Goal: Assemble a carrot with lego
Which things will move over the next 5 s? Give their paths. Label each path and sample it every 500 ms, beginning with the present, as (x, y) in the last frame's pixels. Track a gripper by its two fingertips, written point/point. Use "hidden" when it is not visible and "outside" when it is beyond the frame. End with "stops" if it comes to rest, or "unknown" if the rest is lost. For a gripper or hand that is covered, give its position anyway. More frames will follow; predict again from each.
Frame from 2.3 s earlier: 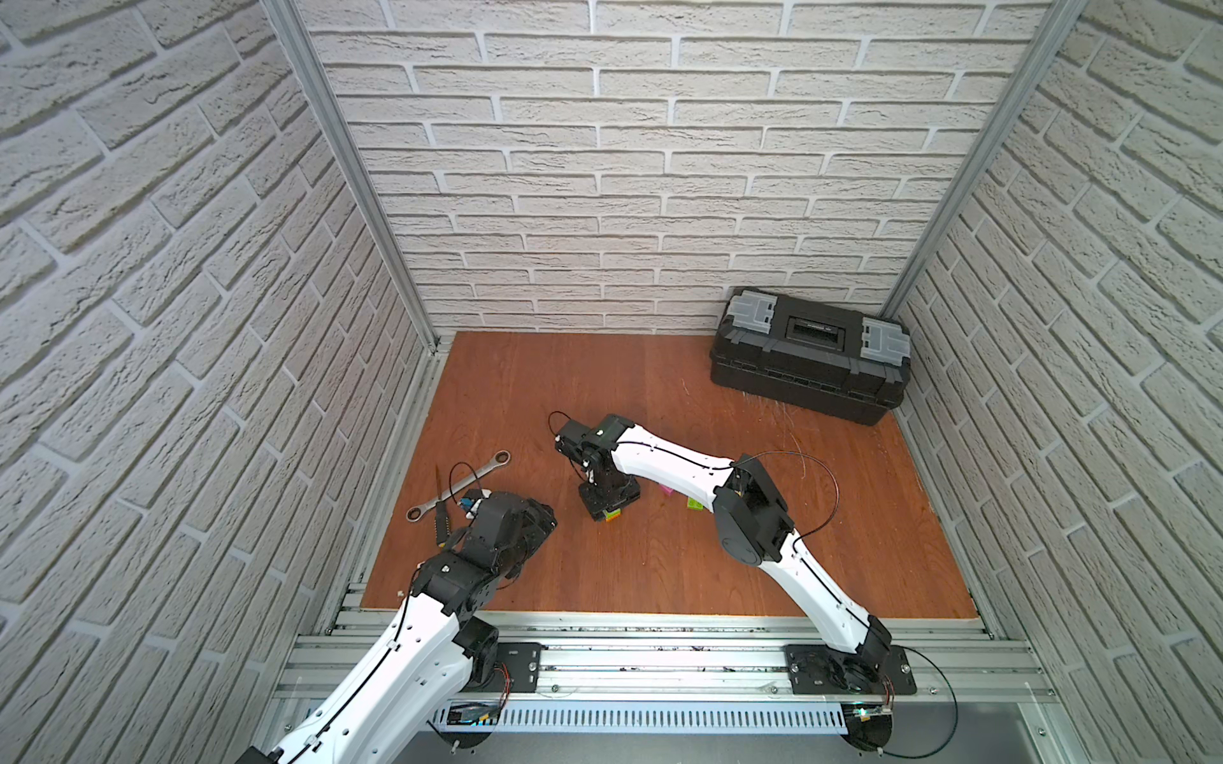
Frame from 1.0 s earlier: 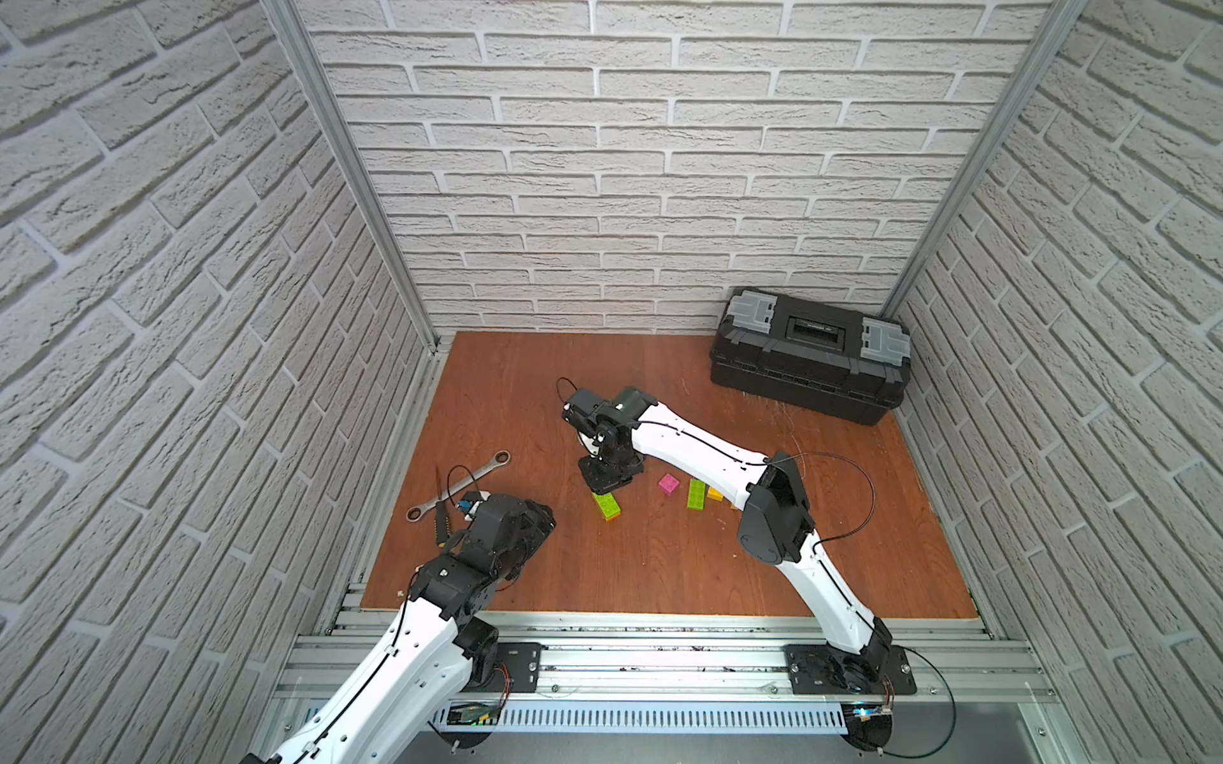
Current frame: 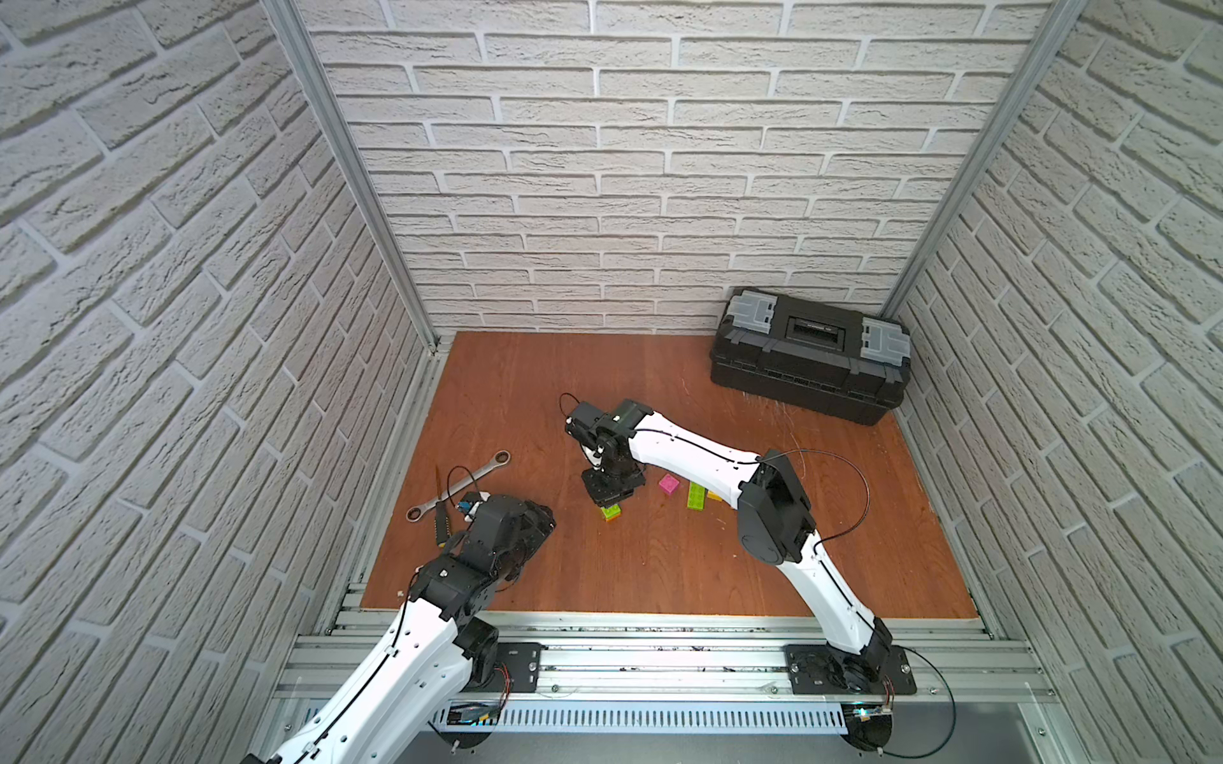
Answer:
robot's left gripper: (525, 543)/(549, 513) (525, 545)/(548, 514) (525, 544)/(548, 514) (525, 544)/(548, 514) (524, 547)/(548, 517) (526, 540)/(551, 511) (527, 542)/(552, 513) (531, 541)/(557, 511) (532, 541)/(558, 511) (534, 540)/(561, 511) (546, 528)/(569, 505)
robot's right gripper: (605, 505)/(611, 503) (604, 503)/(610, 501) (594, 489)/(600, 487) (596, 498)/(601, 496) (598, 472)/(621, 466) (649, 463)/(676, 456) (656, 478)/(685, 462) (660, 487)/(682, 473) (665, 490)/(680, 478) (665, 485)/(676, 478) (653, 470)/(665, 465)

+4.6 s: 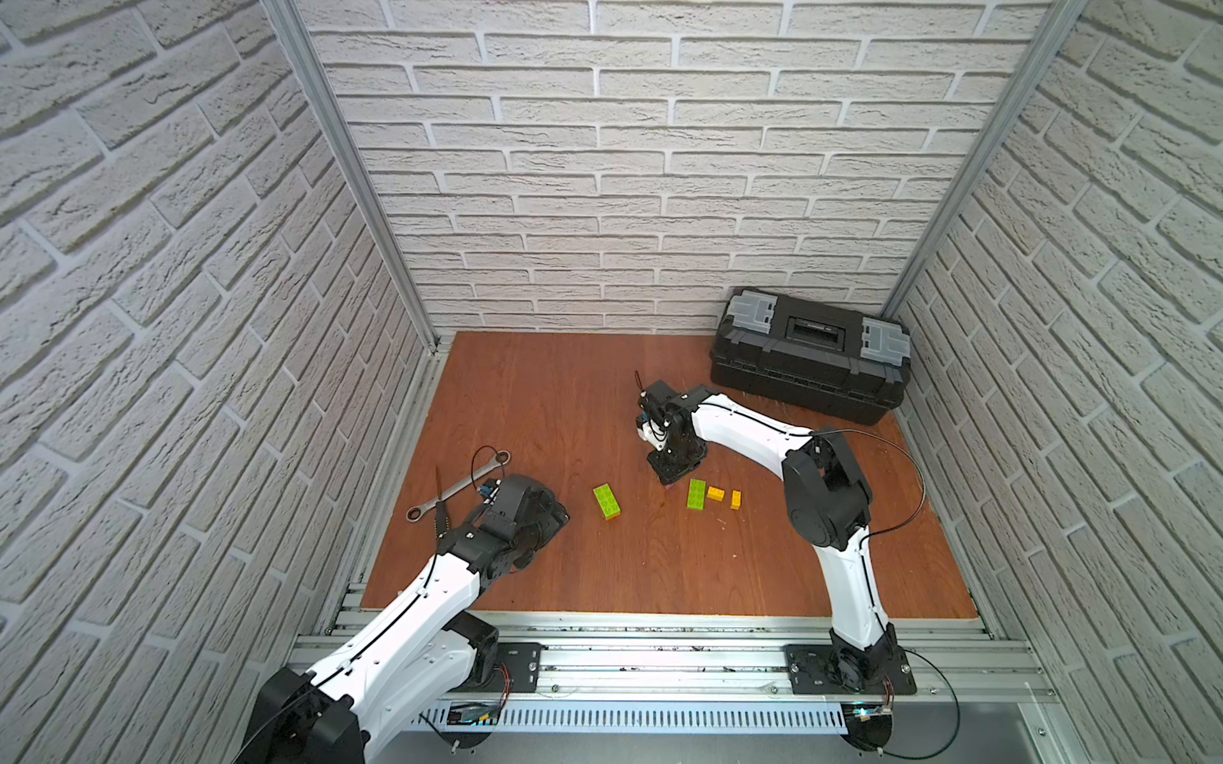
lime green lego brick: (606, 502) (606, 502) (611, 502) (633, 503) (666, 508) stops
robot's left gripper: (535, 540)/(562, 511) (550, 525)/(569, 505) (579, 508)/(585, 501) (622, 507)/(626, 502) (652, 520)/(656, 514) (649, 510)/(653, 503) (621, 523)/(639, 499) (618, 523)/(637, 498) stops
robot's right gripper: (664, 481)/(675, 475) (642, 471)/(654, 466) (632, 475)/(644, 470) (640, 484)/(653, 479) (652, 494)/(665, 490) (666, 482)/(679, 478) (673, 503)/(685, 496) stops

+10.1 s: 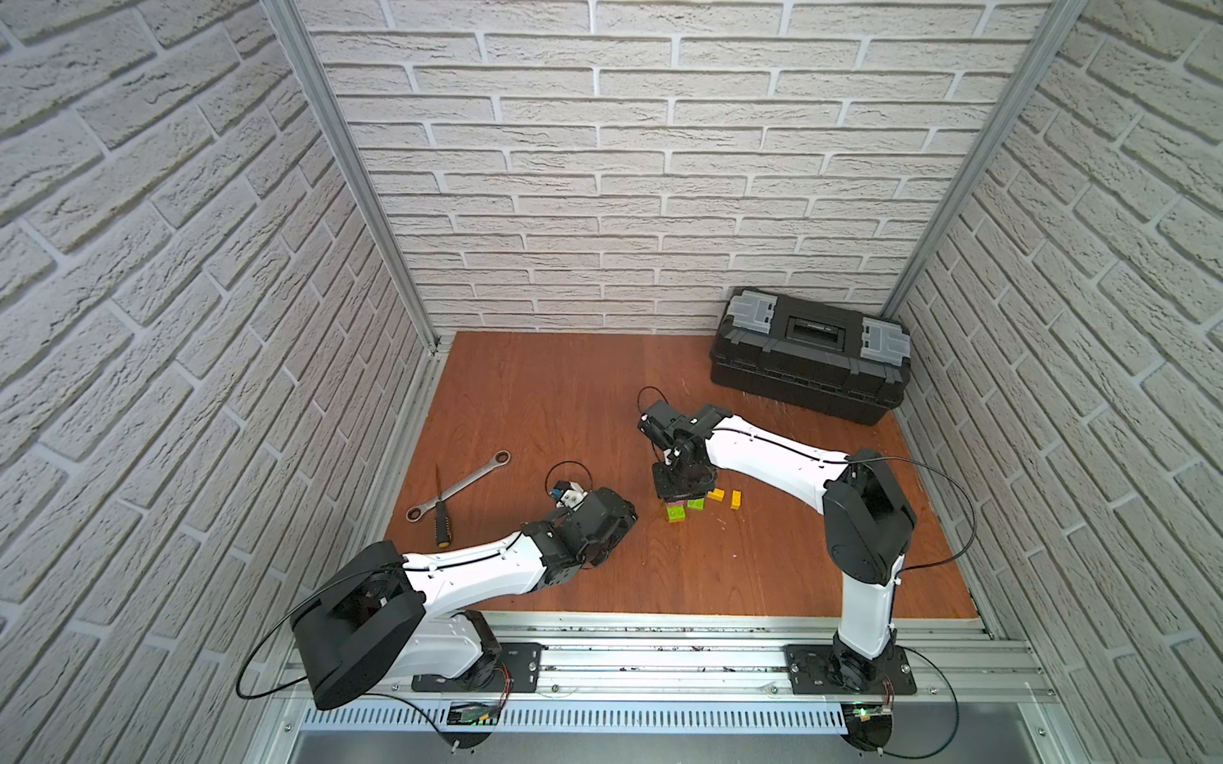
robot's right gripper: (667, 499)/(682, 497) (668, 502)/(682, 500) (668, 502)/(682, 501) (667, 503)/(681, 501) (660, 510)/(689, 504) (663, 475)/(692, 472) (680, 469)/(707, 474) (674, 481)/(700, 486) (680, 481)/(707, 487) stops

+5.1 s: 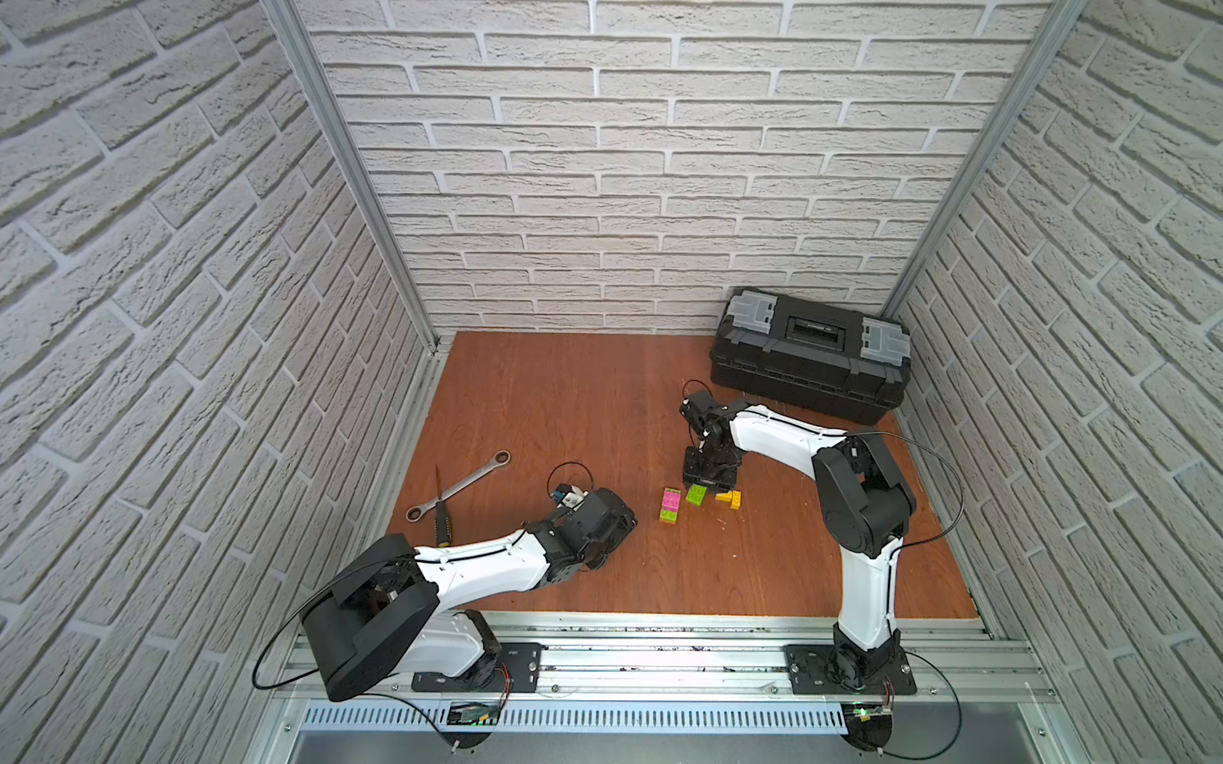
robot's left gripper: (608, 539)/(629, 514) (608, 539)/(628, 515) (613, 530)/(631, 509) (626, 521)/(634, 511) (647, 505)/(647, 505) (666, 522)/(666, 522) (684, 518)/(684, 518) (655, 517)/(655, 517) (666, 527)/(666, 527) (664, 524)/(664, 524) (656, 520)/(656, 520)
robot's right gripper: (689, 485)/(709, 491) (689, 489)/(706, 493) (692, 492)/(706, 495) (695, 489)/(709, 491) (695, 471)/(709, 471) (698, 473)/(712, 472) (695, 474)/(709, 472) (693, 465)/(705, 460) (696, 491)/(707, 485) (694, 498)/(707, 494) (693, 475)/(706, 471)

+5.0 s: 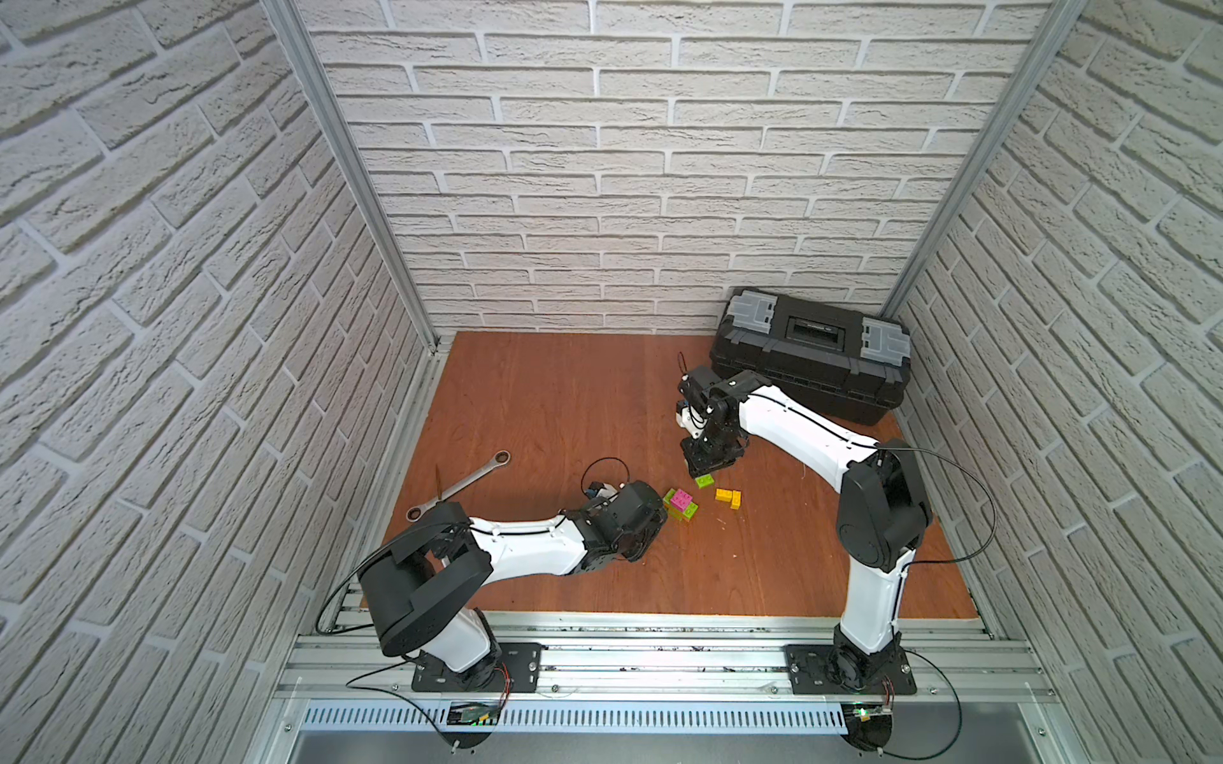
lime green lego brick: (699, 474) (702, 486) (704, 502) (701, 510) (697, 482) (684, 486) (681, 492) stops
robot's right gripper: (693, 475)/(706, 471) (698, 486)/(710, 482) (697, 502)/(710, 498) (697, 516)/(709, 512) (691, 477)/(704, 474) (675, 487)/(688, 484) (672, 494)/(685, 490) stops

